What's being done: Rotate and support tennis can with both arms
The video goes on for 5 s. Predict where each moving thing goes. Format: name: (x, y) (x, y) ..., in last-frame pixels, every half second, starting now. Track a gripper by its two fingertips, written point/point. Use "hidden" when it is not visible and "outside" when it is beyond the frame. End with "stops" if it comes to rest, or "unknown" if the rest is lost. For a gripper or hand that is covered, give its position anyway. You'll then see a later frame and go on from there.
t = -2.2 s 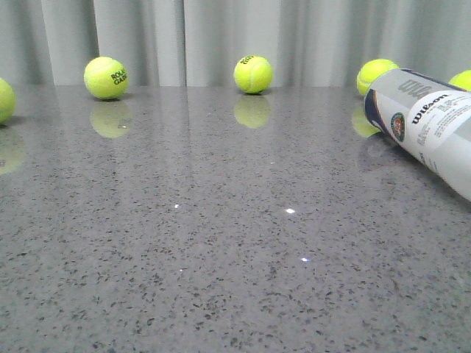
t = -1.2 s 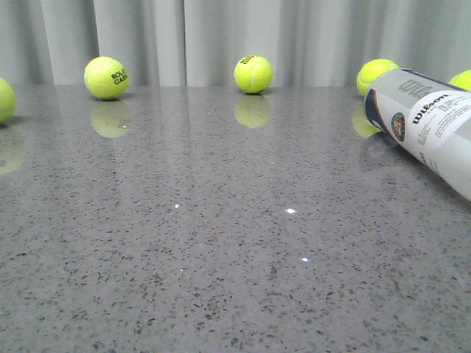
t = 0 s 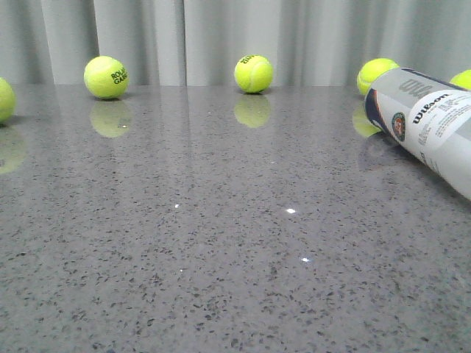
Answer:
white Wilson tennis can: (433, 130) (430, 129) (405, 102) (321, 78) (244, 111) (242, 128) (245, 137) (252, 157) (251, 158) (247, 145) (244, 134)
robot's right gripper: outside (421, 95)/outside (402, 80)/(445, 104) (300, 53)/(314, 43) (243, 128)/(241, 101) (241, 134)/(239, 101) (252, 16)/(264, 3) outside outside outside outside

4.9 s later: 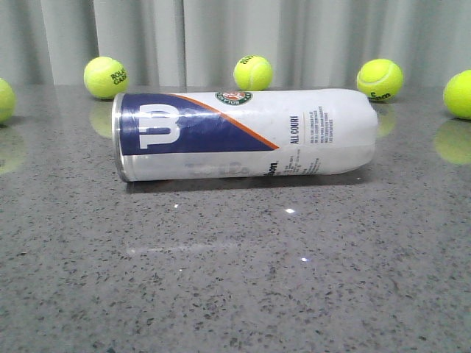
white Wilson tennis can: (244, 135) (243, 131) (243, 131) (249, 102) (245, 50) (183, 2) (132, 21) (174, 48) (178, 41) (186, 44) (183, 44)
robot's left gripper: outside outside (23, 93)/(59, 50) (200, 109)/(204, 98) (182, 4)/outside outside outside outside outside outside outside

